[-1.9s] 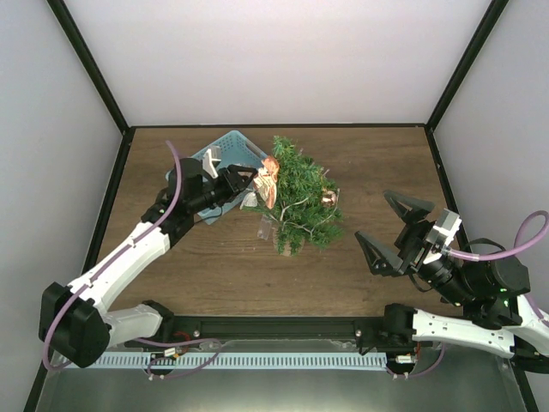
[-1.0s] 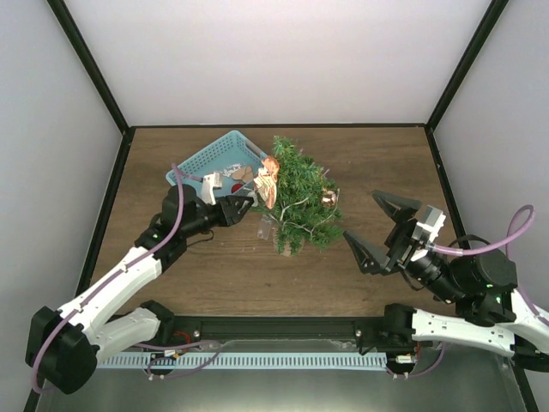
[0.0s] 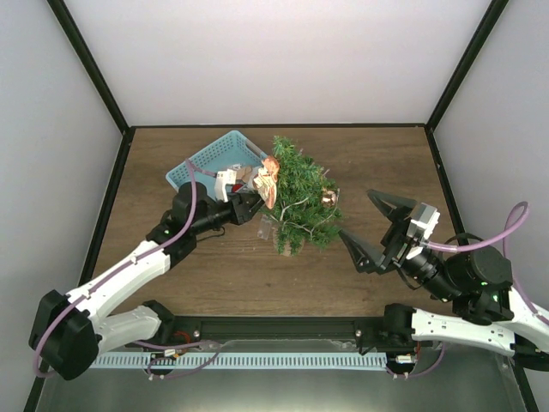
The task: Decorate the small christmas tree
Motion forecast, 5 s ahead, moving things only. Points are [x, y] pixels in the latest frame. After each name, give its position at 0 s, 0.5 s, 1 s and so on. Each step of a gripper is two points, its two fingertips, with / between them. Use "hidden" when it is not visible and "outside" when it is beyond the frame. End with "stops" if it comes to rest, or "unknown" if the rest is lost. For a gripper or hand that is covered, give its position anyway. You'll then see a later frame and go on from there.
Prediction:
robot's left gripper: [260, 196]/[266, 197] [248, 195]/[253, 195] [260, 194]/[262, 194] [253, 189]/[259, 189] [216, 182]/[230, 177] [221, 167]/[239, 165] [231, 166]/[245, 166] [239, 169]/[248, 169] [239, 165]/[240, 165] [239, 163]/[250, 163] [245, 170]/[246, 170]
robot's right gripper: [340, 232]/[367, 192] [342, 231]/[369, 192] [341, 231]/[369, 192] [344, 231]/[371, 192] [346, 230]/[373, 193] [344, 232]/[372, 198] [340, 230]/[368, 201] [340, 224]/[370, 196] [341, 225]/[370, 196] [345, 226]/[374, 197] [350, 223]/[379, 195]

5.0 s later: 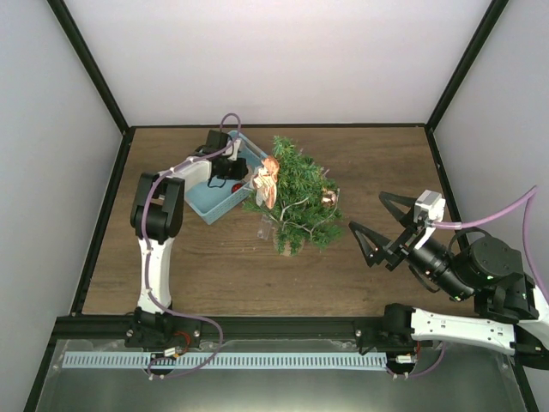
wooden heart ornament: [244, 173] [232, 170] [219, 156] [215, 176] [215, 194] [213, 214] [237, 207] [261, 198] [283, 193] [288, 202] [292, 210]
robot's left gripper: [245, 170]/[245, 170] [231, 152]/[232, 152] [216, 141]/[217, 141] [211, 158]/[211, 159] [210, 177]/[211, 177] [208, 192]/[208, 192] [223, 193]/[223, 194] [273, 179]/[273, 179] [282, 167]/[282, 168] [287, 176]/[287, 177] [262, 176]/[262, 189]
robot's right gripper: [350, 223]/[379, 195] [357, 224]/[384, 196] [359, 227]/[387, 200] [329, 230]/[357, 198] [263, 198]/[274, 178] [225, 215]/[239, 186] [277, 197]/[308, 150] [305, 210]/[334, 166] [290, 224]/[311, 192] [289, 209]/[293, 202] [300, 221]/[300, 219]

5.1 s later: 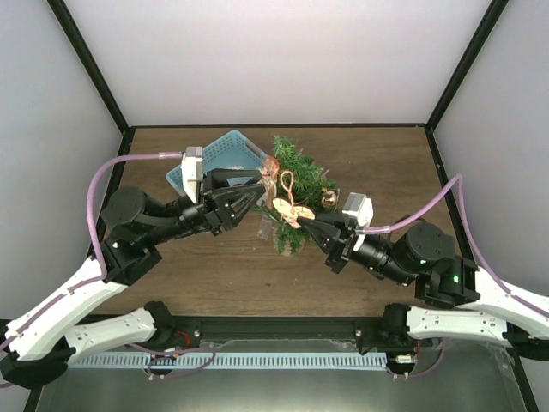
wooden heart ornament: [293, 212] [286, 198] [280, 184] [274, 169] [277, 167] [275, 187] [286, 237] [299, 242] [292, 233] [270, 243] [267, 233]
robot's left gripper: [261, 174]/[264, 188] [265, 175]/[271, 186] [252, 178]/[253, 186] [244, 175]/[246, 180] [240, 171]/[242, 172] [250, 180]/[250, 181] [262, 209]/[262, 211] [247, 178]/[254, 212] [271, 178]/[276, 198] [271, 201]/[278, 220] [260, 211]/[270, 228]
robot's right gripper: [298, 218]/[299, 217] [294, 201]/[295, 199] [287, 187]/[288, 185] [281, 174]/[282, 173] [284, 172]/[285, 171] [283, 191]/[284, 190] [300, 246]/[300, 244] [312, 249]/[313, 247] [289, 253]/[289, 251] [276, 248]/[276, 246] [271, 234]/[271, 232]

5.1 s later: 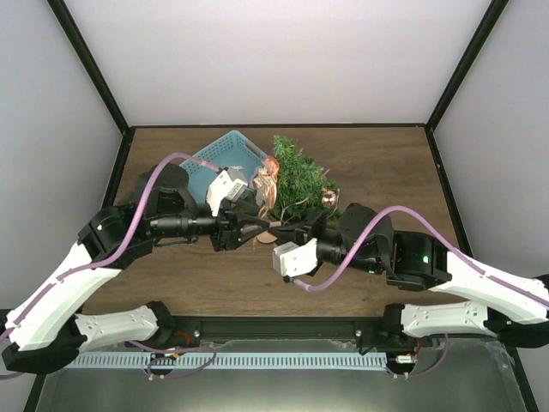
wooden heart ornament: [267, 232] [268, 233] [270, 234] [268, 234] [265, 234] [263, 234] [262, 234] [260, 233] [257, 233] [268, 241] [279, 249]
robot's left gripper: [260, 211]/[269, 225] [252, 208]/[254, 211] [261, 201]/[268, 211] [265, 205]/[272, 215] [261, 207]/[270, 219] [259, 211]/[265, 219] [249, 209]/[253, 215] [254, 206]/[263, 217] [254, 214]/[255, 215] [247, 212]/[248, 213] [255, 193]/[265, 212]
robot's right gripper: [270, 234]/[270, 232] [272, 238]/[272, 236] [278, 237]/[278, 235] [277, 237]/[277, 235] [272, 238]/[272, 236] [270, 237]/[270, 235] [270, 237]/[270, 235] [266, 236]/[266, 234] [264, 236]/[264, 234] [277, 239]/[278, 237] [290, 255]/[290, 253]

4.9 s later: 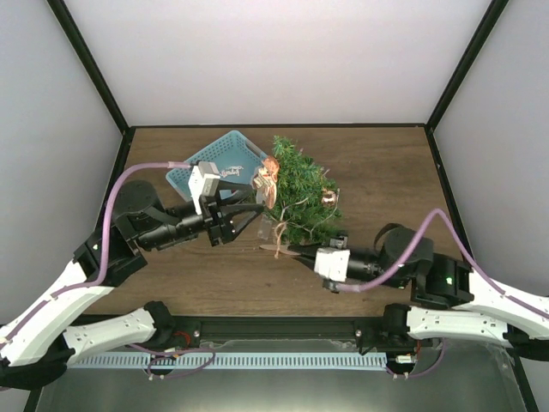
wooden heart ornament: [280, 249] [278, 252] [273, 254] [283, 240] [283, 241] [275, 252] [270, 258] [270, 259] [272, 258] [276, 253] [281, 233]
robot's left gripper: [253, 189]/[263, 208] [265, 213]/[267, 235] [267, 233]/[267, 234] [269, 184]/[269, 185] [272, 174]/[282, 194] [269, 212]/[270, 236] [276, 224]/[277, 246] [273, 231]/[273, 245] [278, 235]/[278, 246] [269, 229]/[269, 230] [278, 194]/[279, 195]
robot's right gripper: [288, 253]/[288, 251] [287, 254]/[287, 252] [283, 255]/[282, 253] [289, 250]/[290, 248] [298, 246]/[298, 243] [292, 252]/[292, 251] [278, 259]/[277, 258] [279, 258]/[278, 257] [281, 258]/[280, 256] [282, 257]/[282, 255] [284, 237]/[285, 235]

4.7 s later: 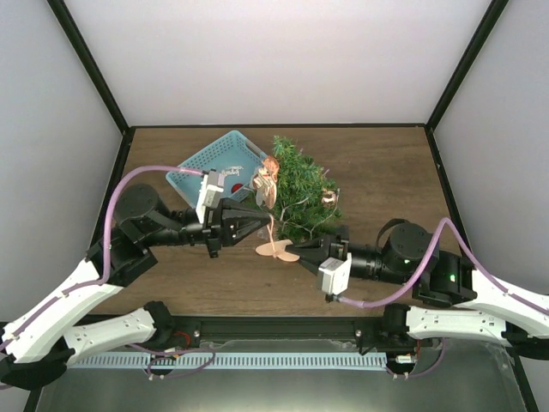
wooden heart ornament: [278, 250] [284, 222] [287, 196] [290, 180] [295, 175] [297, 171] [298, 170] [298, 165] [298, 164] [299, 167] [300, 171]
robot's left gripper: [270, 217]/[270, 218] [278, 182]/[278, 183] [278, 158]/[278, 158] [270, 146]/[270, 146] [271, 144]/[271, 145] [273, 140]/[274, 140] stops
robot's right gripper: [286, 253]/[286, 251] [291, 226]/[292, 223] [292, 205]/[293, 203] [297, 186]/[298, 184] [301, 183]/[302, 181] [304, 178]/[305, 177] [304, 179]/[306, 178] [303, 172]/[305, 170] stops

